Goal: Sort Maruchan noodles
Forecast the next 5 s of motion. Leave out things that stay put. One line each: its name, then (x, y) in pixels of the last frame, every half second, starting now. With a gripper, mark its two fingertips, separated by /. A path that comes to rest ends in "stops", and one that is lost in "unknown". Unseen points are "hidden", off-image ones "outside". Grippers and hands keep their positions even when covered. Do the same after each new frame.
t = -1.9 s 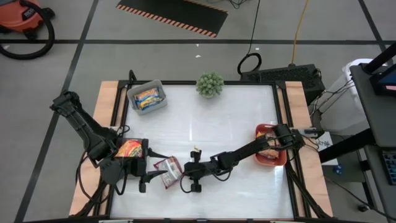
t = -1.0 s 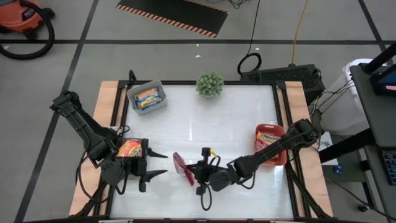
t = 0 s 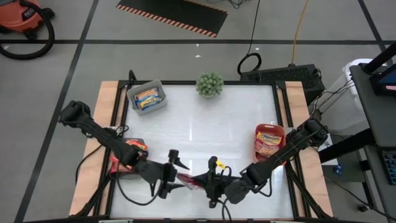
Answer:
dark red Maruchan noodle packet: (191, 181) (191, 178) (191, 172) (192, 163) (192, 165) (191, 165) (192, 165) (191, 165) (192, 168) (215, 170) (259, 154)
robot's left gripper: (189, 169)/(185, 185) (192, 170)/(188, 185) (192, 169)/(190, 175) (190, 159)/(189, 166) (190, 159)/(188, 166) (190, 160)/(189, 167) (191, 161)/(189, 169) (189, 161)/(188, 169) (189, 163)/(187, 176) (180, 163)/(177, 177) (180, 163)/(178, 178)
robot's right gripper: (192, 178)/(192, 178) (192, 174)/(192, 174) (193, 174)/(193, 173) (200, 172)/(202, 164) (194, 166)/(197, 154) (191, 172)/(192, 160) (190, 169)/(192, 158) (191, 167)/(192, 161) (195, 169)/(196, 163) (218, 174)/(219, 168) (260, 159)/(263, 154)

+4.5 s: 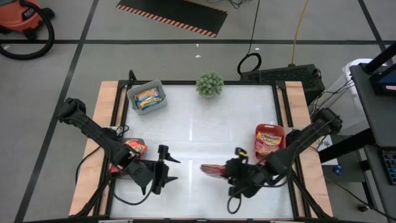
dark red Maruchan noodle packet: (215, 170) (259, 154) (261, 141) (265, 140) (267, 142) (272, 146) (275, 148) (274, 149) (273, 149) stops
robot's right gripper: (218, 174)/(219, 168) (260, 159)/(263, 154) (264, 143)/(267, 138) (268, 139)/(269, 133) (270, 134)/(271, 129) (279, 141)/(281, 134) (281, 149)/(284, 142) (279, 148)/(284, 140) (266, 148)/(273, 138) (266, 149)/(273, 139) (255, 151)/(262, 141)

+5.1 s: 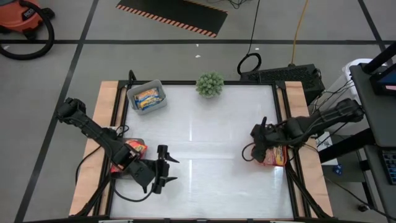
robot's left gripper: (179, 162)/(177, 177) (179, 163)/(176, 178) (181, 150)/(181, 161) (164, 133)/(164, 136) (150, 133)/(150, 136) (152, 136)/(151, 139) (151, 136)/(151, 139) (147, 139)/(146, 141) (149, 144)/(148, 147) stops
robot's right gripper: (253, 152)/(259, 142) (231, 153)/(233, 145) (225, 138)/(225, 138) (226, 133)/(226, 133) (237, 133)/(237, 133) (244, 133)/(244, 133) (249, 129)/(249, 129) (249, 130)/(249, 130) (249, 129)/(249, 129) (250, 129)/(250, 129) (248, 132)/(248, 132)

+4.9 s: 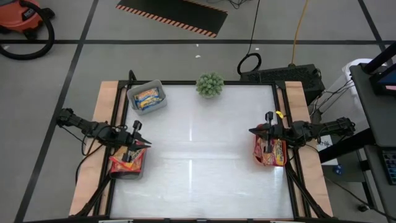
robot's left gripper: (151, 145)/(151, 147) (150, 144)/(150, 146) (151, 144)/(150, 147) (153, 140)/(152, 143) (154, 136)/(154, 139) stops

